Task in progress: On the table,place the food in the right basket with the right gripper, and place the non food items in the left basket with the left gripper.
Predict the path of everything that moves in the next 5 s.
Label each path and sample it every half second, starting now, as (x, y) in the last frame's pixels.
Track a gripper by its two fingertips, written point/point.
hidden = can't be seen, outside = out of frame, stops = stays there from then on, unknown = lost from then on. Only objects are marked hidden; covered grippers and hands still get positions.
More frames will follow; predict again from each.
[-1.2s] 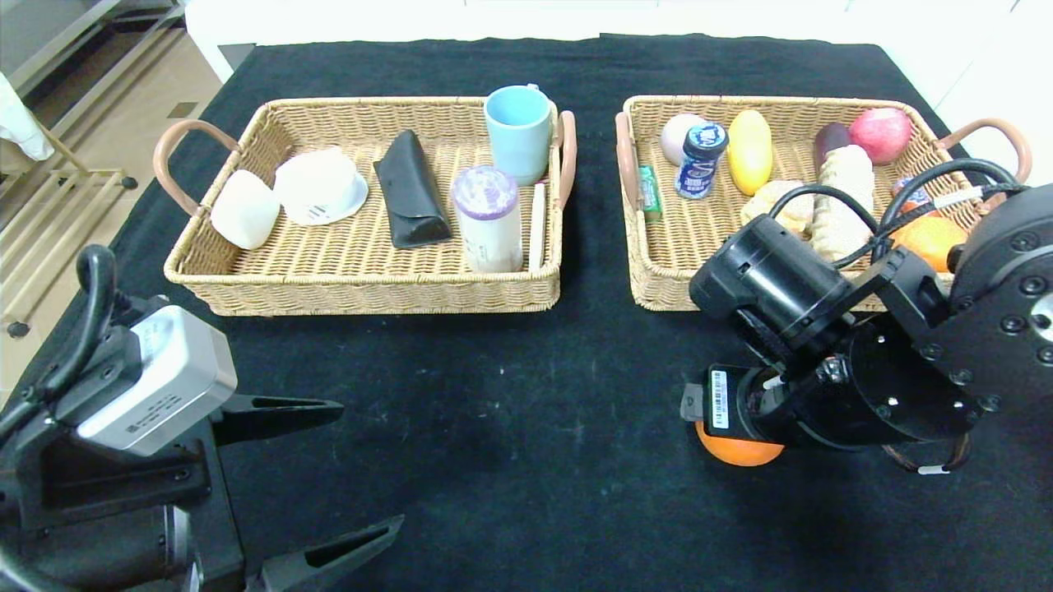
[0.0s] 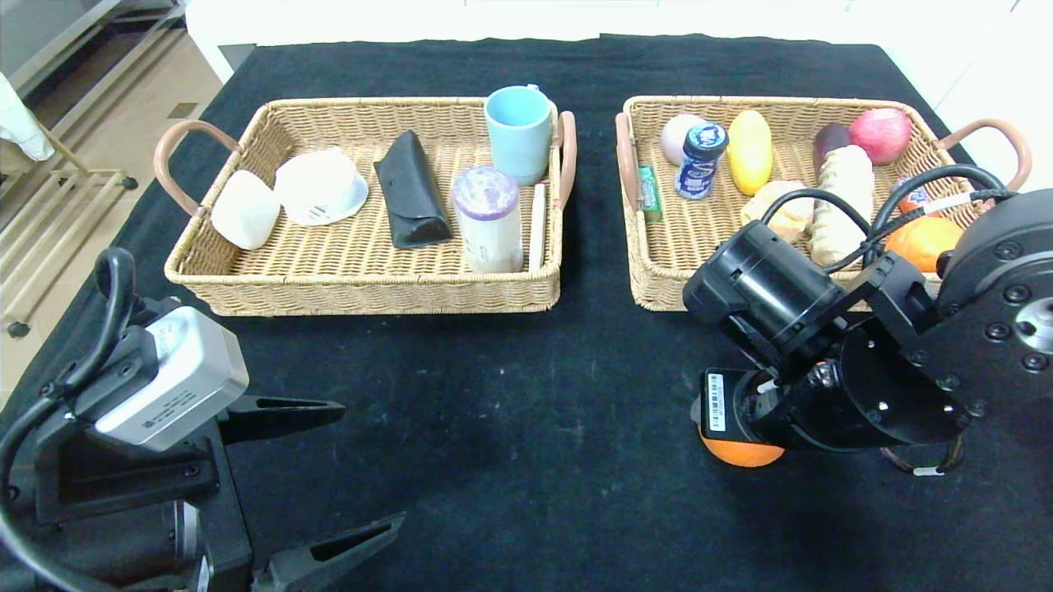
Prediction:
small orange: (740, 428) (742, 428) (750, 417) (769, 369) (788, 286) (760, 225) (738, 197) (722, 199) (705, 202) stops
left gripper: (345, 408)/(406, 515) (345, 409)/(406, 514) (343, 407)/(404, 512) (341, 404)/(402, 509) (337, 399)/(400, 501) (336, 398)/(399, 499) (335, 397)/(398, 498) (333, 396)/(396, 497) (331, 395)/(395, 497) (261, 395)/(326, 491) (165, 397)/(233, 484)
right gripper: (691, 411)/(783, 423) (690, 412)/(784, 423) (696, 402)/(794, 414) (714, 357)/(816, 369) (731, 278)/(838, 288) (713, 215)/(803, 229) (699, 186)/(777, 202) (690, 188)/(759, 205) (680, 189)/(740, 208) (749, 256)/(811, 252) (846, 346)/(913, 311)

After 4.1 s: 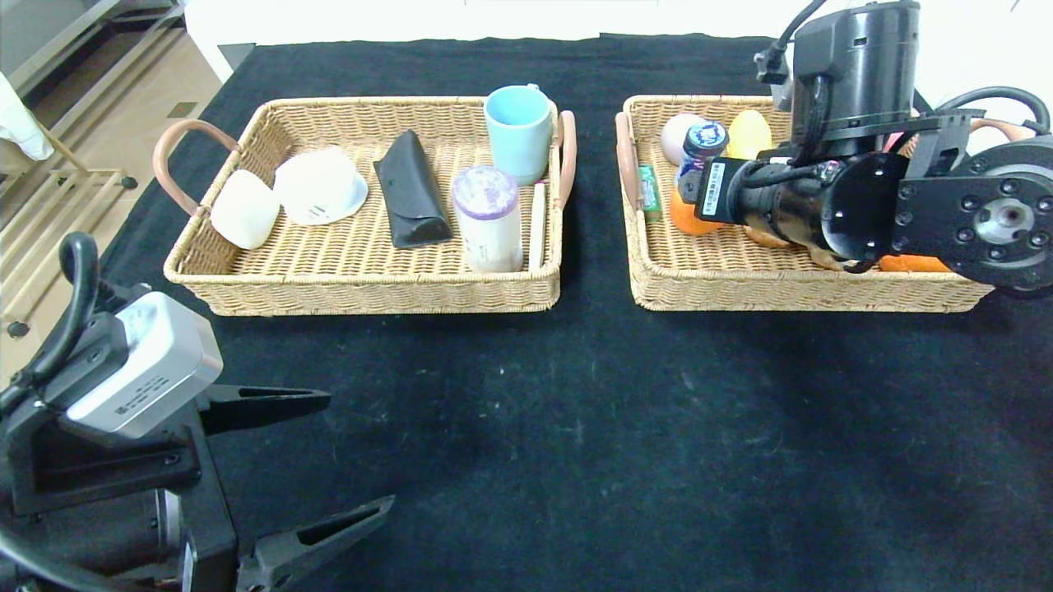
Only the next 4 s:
left gripper: (331, 395)/(395, 497) (235, 396)/(301, 489) (139, 397)/(207, 482) (49, 398)/(120, 475) outside outside outside outside outside
right gripper: (678, 189)/(735, 209) (775, 280)/(838, 268) (872, 371)/(941, 327) (963, 455)/(1037, 381) outside outside outside outside outside

